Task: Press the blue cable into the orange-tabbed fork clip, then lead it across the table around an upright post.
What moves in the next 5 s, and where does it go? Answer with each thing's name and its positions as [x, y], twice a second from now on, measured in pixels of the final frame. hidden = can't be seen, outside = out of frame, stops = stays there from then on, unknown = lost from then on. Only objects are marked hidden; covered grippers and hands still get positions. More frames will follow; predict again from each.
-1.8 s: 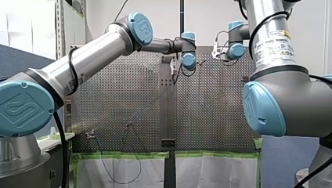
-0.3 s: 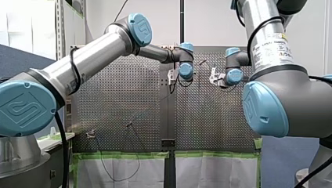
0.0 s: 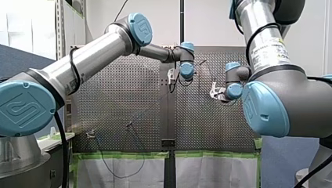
blue cable: [151, 109] [161, 103] [167, 100] [169, 99] [170, 99] [170, 99] [170, 100] [170, 100] [170, 101] [169, 103] [169, 104]
robot's left gripper: [189, 77] [188, 76] [188, 76] [188, 77] [189, 77] [189, 78] [189, 81] [189, 77] [188, 74] [194, 73] [193, 70]
robot's right gripper: [225, 98] [232, 114] [243, 125] [251, 132] [251, 133] [251, 135] [250, 135] [250, 135] stops

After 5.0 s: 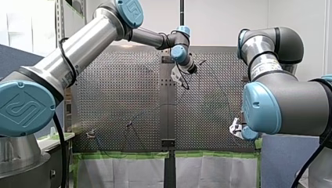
robot's left gripper: [193, 70] [197, 68] [198, 62] [200, 55] [201, 52] [203, 54] [196, 59] [191, 60] [190, 60] [190, 56] [190, 56]

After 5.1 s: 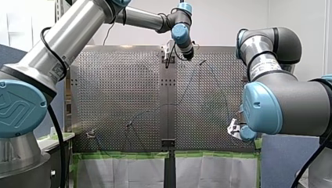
robot's left gripper: [190, 56] [190, 55] [190, 56] [185, 49] [178, 38] [178, 44] [177, 53] [175, 62] [173, 70] [170, 78] [165, 90]

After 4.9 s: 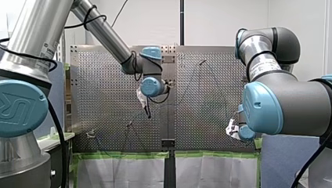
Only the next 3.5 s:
robot's left gripper: [166, 87] [159, 99] [154, 108] [152, 114] [155, 111] stops

